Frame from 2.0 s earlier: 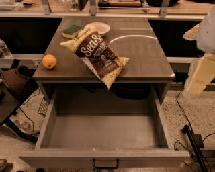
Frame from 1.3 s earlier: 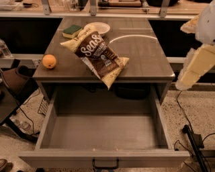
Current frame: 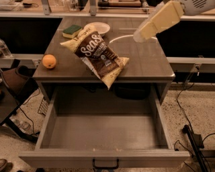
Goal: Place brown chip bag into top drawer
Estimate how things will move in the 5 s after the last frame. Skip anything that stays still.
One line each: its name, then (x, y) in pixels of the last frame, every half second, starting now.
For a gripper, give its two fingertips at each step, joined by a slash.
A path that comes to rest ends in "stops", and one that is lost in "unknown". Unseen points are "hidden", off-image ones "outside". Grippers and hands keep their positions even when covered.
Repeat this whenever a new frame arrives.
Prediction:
brown chip bag: (96, 55) (96, 55) (96, 55) (96, 55) (96, 55) (95, 57) (95, 57) (95, 57) (94, 56) (97, 52) (101, 61)
robot gripper with yellow fingers: (136, 39)/(148, 0) (125, 44)/(143, 3) (109, 52)/(131, 17) (98, 59)/(117, 31) (89, 63)/(105, 40) (91, 60)/(100, 47) (92, 57)/(97, 50) (92, 56)/(96, 50) (92, 55)/(96, 49) (96, 52)/(100, 46) (100, 60)/(104, 54)

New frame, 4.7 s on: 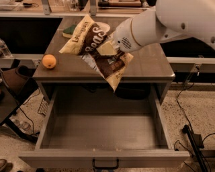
brown chip bag: (98, 51) (103, 66) (107, 80) (105, 84) (105, 95) (101, 109) (98, 115) (96, 117) (96, 117) (91, 122) (89, 124)
robot gripper with yellow fingers: (97, 51)/(101, 45) (101, 65)/(105, 59) (105, 80)/(109, 73) (104, 83)/(108, 77) (104, 94)/(108, 88) (102, 110)/(105, 104) (99, 117)/(103, 110) (97, 119)/(101, 112) (97, 119)/(100, 112) (95, 132)/(107, 99) (95, 130)/(115, 90)

